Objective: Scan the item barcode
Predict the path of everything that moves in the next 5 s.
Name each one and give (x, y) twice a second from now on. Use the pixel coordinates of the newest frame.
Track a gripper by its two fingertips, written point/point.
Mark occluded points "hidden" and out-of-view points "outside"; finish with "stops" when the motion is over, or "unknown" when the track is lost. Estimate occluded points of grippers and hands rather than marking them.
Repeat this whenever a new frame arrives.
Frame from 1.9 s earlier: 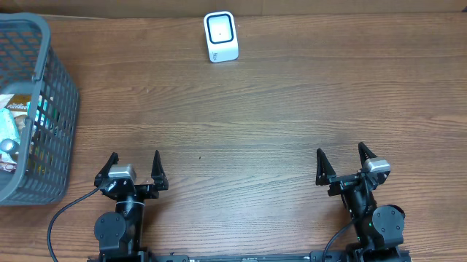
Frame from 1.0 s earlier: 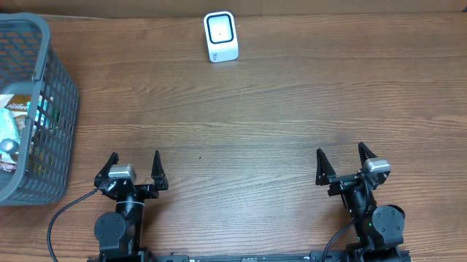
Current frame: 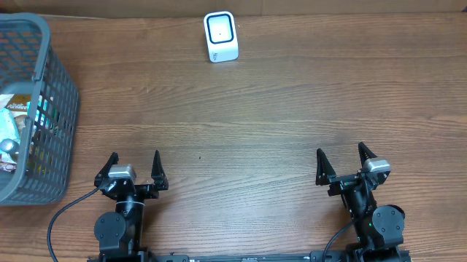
robot's left gripper: (117, 154)/(156, 152) (117, 154)/(156, 152) (117, 154)/(156, 152) (117, 154)/(156, 152) (117, 154)/(156, 152) (112, 151)/(152, 148) (106, 148)/(150, 148) (107, 124)/(156, 133) (132, 99)/(172, 106) (147, 79)/(149, 79) (21, 33)/(79, 15)

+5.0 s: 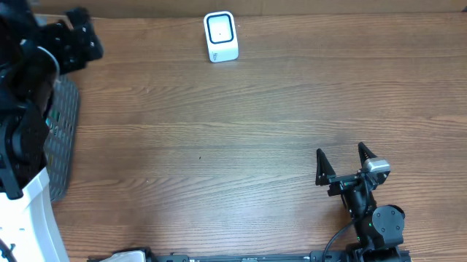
robot's left gripper: (21, 33)/(79, 15) outside outside outside/(2, 112) (4, 168)/(32, 135) (13, 168)/(40, 138) (19, 162)/(37, 142) (23, 158)/(37, 143) (26, 156)/(36, 145) (27, 156)/(36, 145) (19, 159)/(28, 147)

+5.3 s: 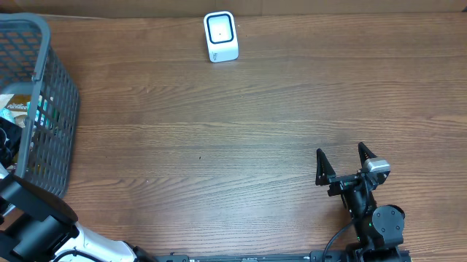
small yellow bottle with silver cap: hidden hidden hidden hidden hidden hidden (3, 128) hidden (60, 19) (129, 29) (198, 52)
robot's left gripper: (15, 160)/(24, 148) (17, 166)/(31, 147) (18, 165)/(31, 147) (18, 166)/(33, 146) (23, 162)/(32, 150) (23, 162)/(31, 150) outside outside (30, 18)/(48, 9) (111, 31)/(130, 27) (184, 52)/(201, 53)

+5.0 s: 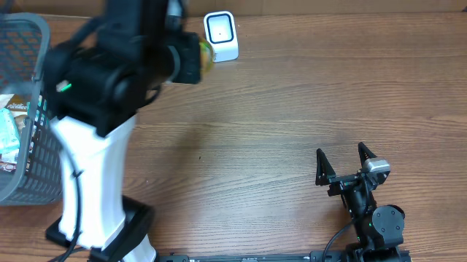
small yellow bottle with silver cap: (198, 52) (254, 88) (269, 96) (273, 98) (273, 99) (276, 104) (283, 111) (290, 117) (293, 121) stops
robot's left gripper: (184, 52)/(201, 53) (250, 81)/(265, 86) (269, 94)/(283, 98) (263, 90)/(278, 92) (263, 90)/(278, 92) (270, 99)/(284, 101) (279, 111)/(292, 112) (285, 113)/(298, 114) stops

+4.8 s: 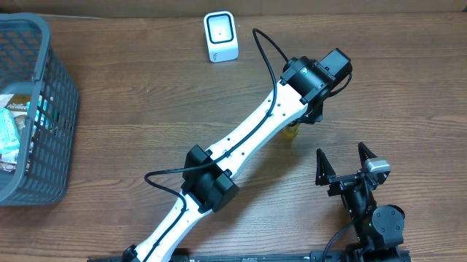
robot's left gripper: (288, 114)/(301, 115) (289, 116)/(302, 117) (289, 115)/(301, 116) (290, 116)/(302, 117) (289, 116)/(302, 117) (289, 116)/(301, 117) (289, 117)/(302, 119) (288, 117)/(301, 119) (286, 116)/(299, 117) (292, 118)/(304, 119) (289, 121)/(304, 124)

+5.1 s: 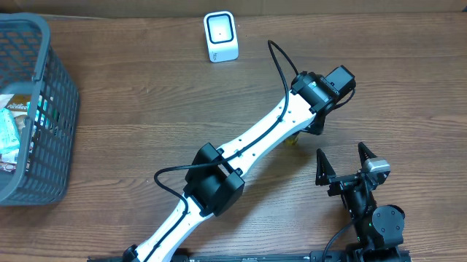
robot's left gripper: (285, 120)/(310, 125) (283, 101)/(320, 109) (274, 98)/(313, 106) (280, 122)/(300, 125) (280, 119)/(304, 126) (290, 95)/(321, 104) (222, 25)/(269, 30) (120, 15)/(170, 8) (59, 24)/(107, 7) outside/(31, 20) outside/(21, 50)

